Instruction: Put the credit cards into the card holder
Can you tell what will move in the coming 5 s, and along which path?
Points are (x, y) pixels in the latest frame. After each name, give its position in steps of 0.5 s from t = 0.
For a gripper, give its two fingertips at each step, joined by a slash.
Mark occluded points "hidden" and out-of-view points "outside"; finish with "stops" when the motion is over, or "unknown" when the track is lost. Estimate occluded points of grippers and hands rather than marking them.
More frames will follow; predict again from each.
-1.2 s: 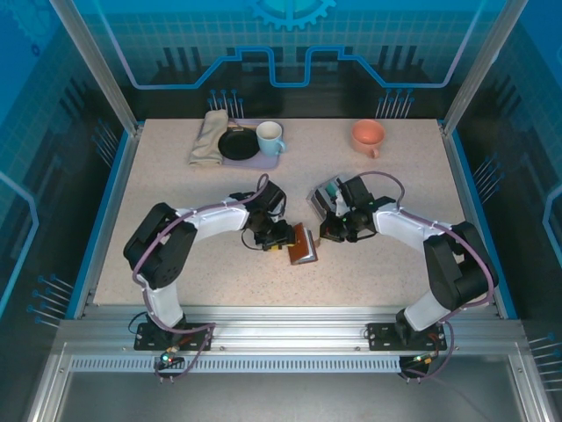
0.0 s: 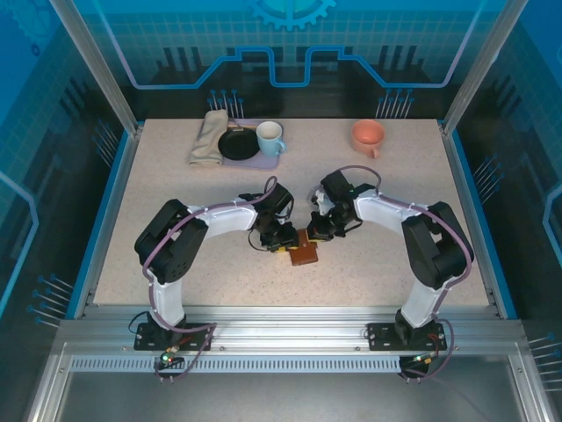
robot's right gripper: (309, 239)/(310, 239) (305, 244)/(306, 244) (306, 244)/(306, 244) (307, 244)/(307, 244) (305, 246)/(306, 246) (306, 245)/(306, 245) (306, 242)/(307, 242) (308, 242)/(308, 242) (307, 243)/(307, 243) (306, 242)/(307, 242) (309, 231)/(320, 233)

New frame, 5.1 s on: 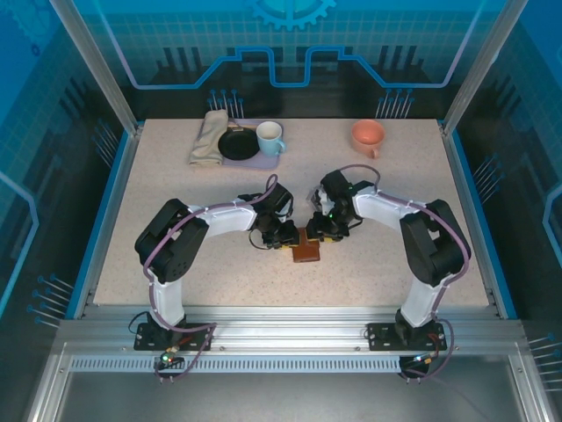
robot's left gripper: (291, 246)/(296, 245) (285, 251)/(292, 250) (255, 229)/(272, 226) (190, 213)/(219, 201) (170, 214)/(199, 202) (171, 202)/(202, 196) (183, 195)/(213, 195) stops
robot's right gripper: (310, 239)/(321, 240) (308, 252)/(318, 253) (359, 192)/(393, 194) (370, 203)/(402, 201) (364, 204)/(393, 200) (369, 198)/(399, 196) stops

